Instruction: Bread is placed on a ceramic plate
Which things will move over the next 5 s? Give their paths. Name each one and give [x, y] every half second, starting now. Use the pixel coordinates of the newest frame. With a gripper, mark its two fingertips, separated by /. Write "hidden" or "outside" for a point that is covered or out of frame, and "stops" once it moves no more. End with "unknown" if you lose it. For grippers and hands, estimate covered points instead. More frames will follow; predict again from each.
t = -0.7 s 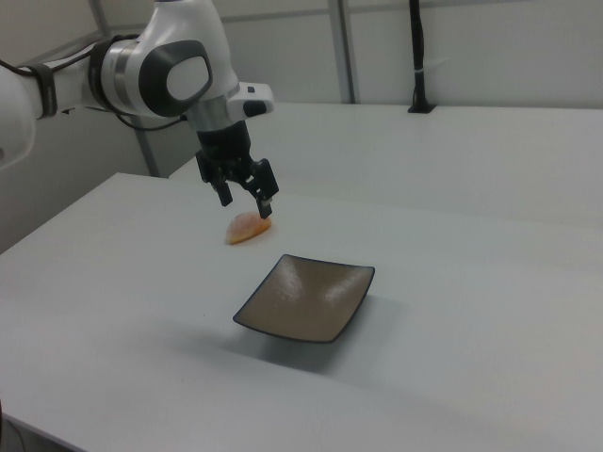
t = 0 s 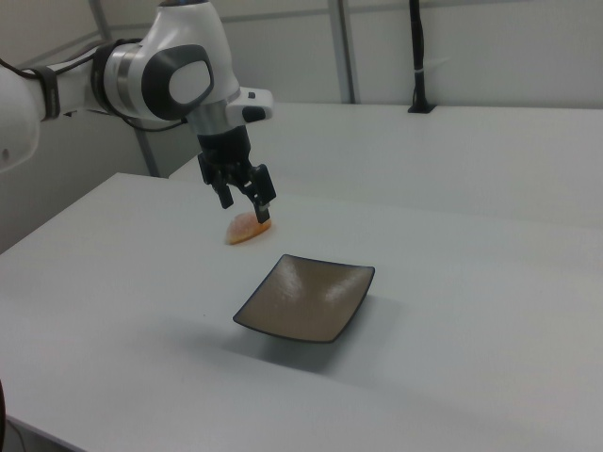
bread roll: [248, 228] [248, 228] [248, 228] [248, 228] [248, 228] [248, 228] [252, 223] [257, 213] [263, 203] [272, 223] [282, 268]
gripper: [264, 220]/[231, 207] [252, 215]/[232, 196] [234, 206]/[222, 183] [244, 222]/[232, 200] [252, 233]/[240, 212] [251, 237]/[237, 216] [252, 236]/[239, 218] [250, 229]/[243, 219] [251, 199]/[242, 190] [280, 223]/[268, 217] [283, 273]/[270, 267]

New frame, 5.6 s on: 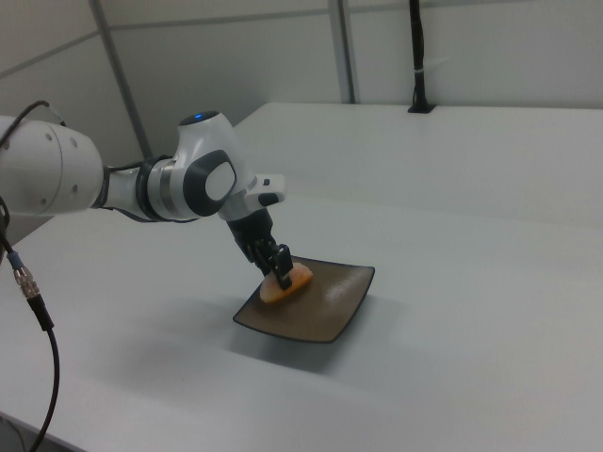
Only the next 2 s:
bread roll: [285, 282] [290, 287] [295, 292] [299, 296] [299, 296]
gripper: [288, 286]/[274, 280] [297, 291]/[274, 281] [301, 274]/[274, 262] [284, 232]/[254, 221] [242, 203]/[207, 196]

